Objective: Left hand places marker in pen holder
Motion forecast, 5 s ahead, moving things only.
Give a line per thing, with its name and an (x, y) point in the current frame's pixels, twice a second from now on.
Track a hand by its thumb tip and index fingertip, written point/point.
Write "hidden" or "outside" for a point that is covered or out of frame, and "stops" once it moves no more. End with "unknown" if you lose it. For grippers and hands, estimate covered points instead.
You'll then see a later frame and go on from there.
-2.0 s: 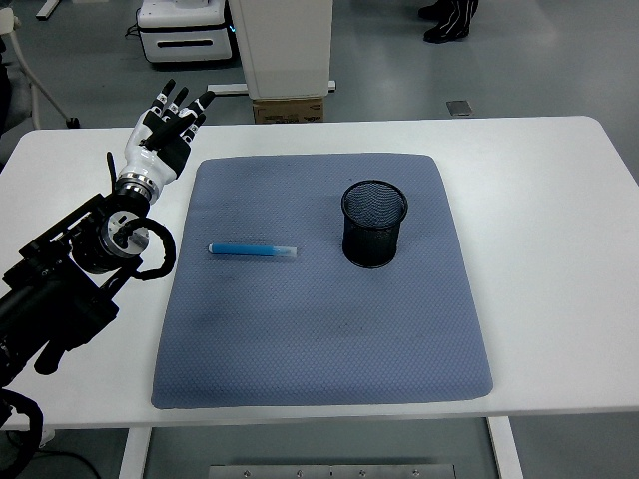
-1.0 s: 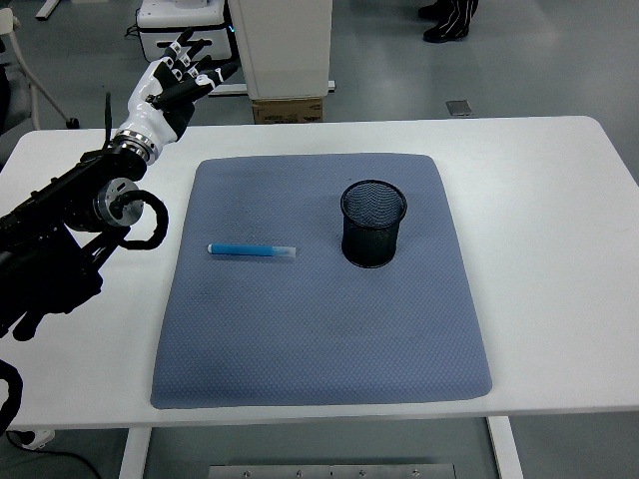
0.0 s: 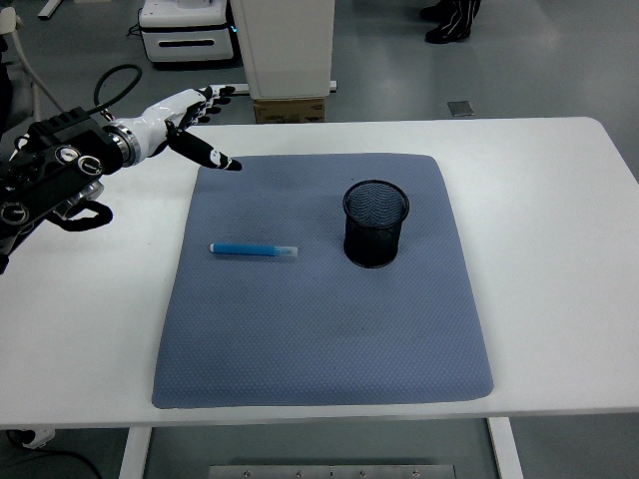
white and black robot hand: (241, 168)/(234, 89) (253, 203)/(271, 118) (247, 222)/(272, 140) (255, 244)/(279, 165) (264, 264)/(290, 185) (273, 272)/(299, 194) (276, 270)/(300, 205) (281, 264)/(300, 228) (282, 261)/(299, 236) (284, 257)/(297, 245) (283, 259)/(295, 250)

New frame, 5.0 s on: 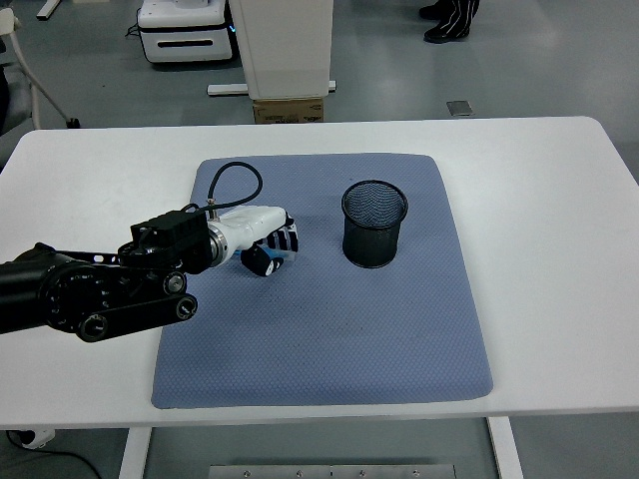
blue marker: (252, 251) (251, 251) (238, 231) (238, 185) (280, 151) (338, 127) (406, 145) (407, 175) (358, 221) (360, 212) (360, 212)
white and black robot hand: (283, 259)/(295, 250) (283, 258)/(295, 250) (273, 237)/(284, 229) (273, 187)/(284, 176) (313, 149)/(323, 136) (370, 119)/(380, 104) (439, 145)/(450, 131) (440, 158)/(449, 139) (442, 159)/(453, 135) (435, 143)/(413, 55) (347, 126)/(308, 70)

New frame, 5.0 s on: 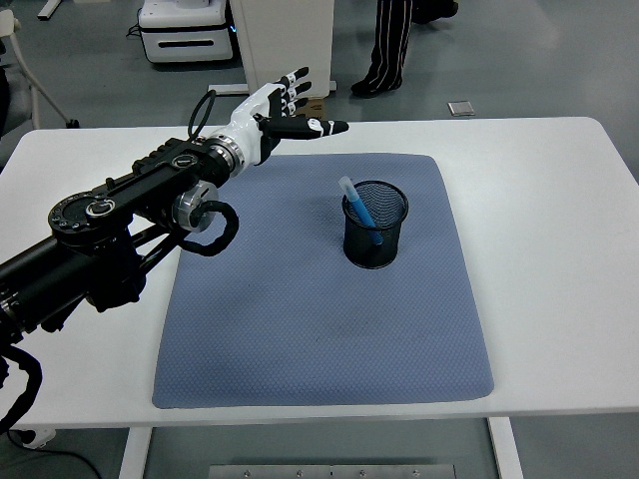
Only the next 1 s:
white and black robot hand: (347, 126)/(308, 70) (270, 100)/(220, 63) (223, 113)/(173, 90)

